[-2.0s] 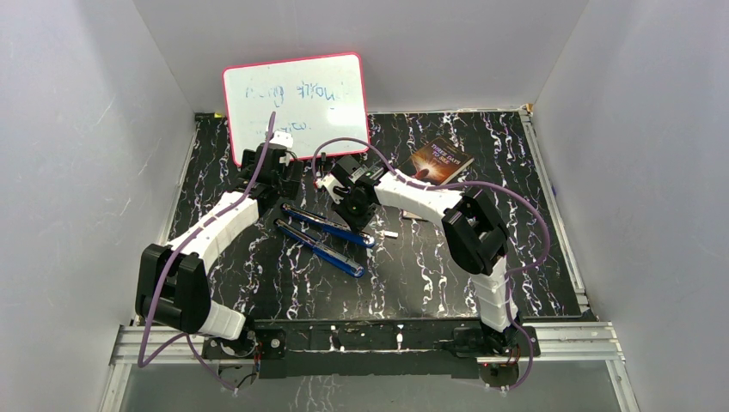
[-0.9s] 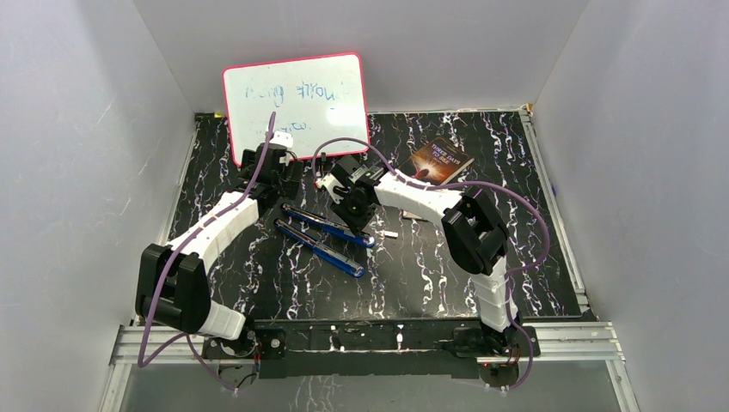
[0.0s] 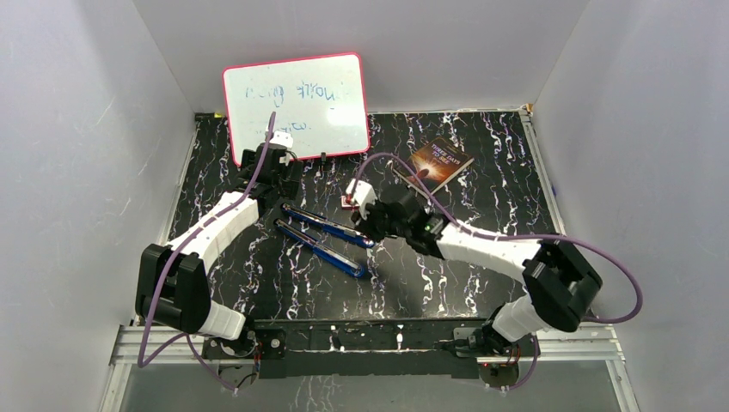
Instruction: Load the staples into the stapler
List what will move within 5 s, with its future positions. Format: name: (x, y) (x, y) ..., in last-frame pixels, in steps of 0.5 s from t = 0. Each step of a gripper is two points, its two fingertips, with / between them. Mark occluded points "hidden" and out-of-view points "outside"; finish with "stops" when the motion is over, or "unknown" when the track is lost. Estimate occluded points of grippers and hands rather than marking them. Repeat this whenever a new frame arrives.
robot's right gripper: (355, 227)/(358, 221) (346, 243)/(347, 234) (349, 239)/(350, 229) (348, 239)/(349, 229) (351, 236)/(351, 230) (351, 233)/(351, 230) (347, 228)/(347, 224) (352, 214)/(353, 211) (358, 223)/(359, 221) (353, 227)/(355, 225) (352, 229)/(354, 226)

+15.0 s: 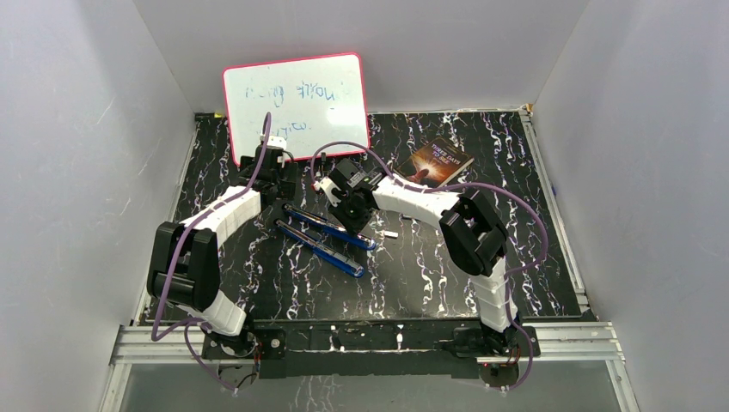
robot's right gripper: (352, 234)/(354, 232) (353, 233)/(355, 231) (356, 234)/(358, 231) (356, 234)/(358, 230) (356, 234)/(360, 228) (351, 220)/(357, 213) (349, 227)/(354, 220) (350, 229)/(356, 222) (366, 237)/(372, 230) (387, 230)/(397, 222) (387, 237)/(396, 228)

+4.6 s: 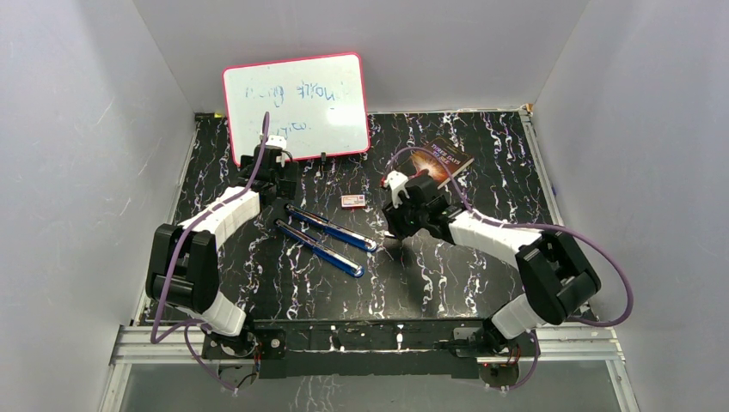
silver staple strip: (390, 234) hidden hidden hidden hidden hidden hidden hidden hidden (346, 225) hidden
robot's right gripper: (388, 230)/(398, 222) (387, 237)/(396, 228) (390, 235)/(392, 233) (382, 217)/(384, 215) (375, 209)/(382, 205) (374, 212)/(380, 208) (375, 214)/(382, 209) (377, 212)/(379, 211) (379, 203)/(381, 201) (349, 227)/(350, 225) (351, 233)/(352, 231)

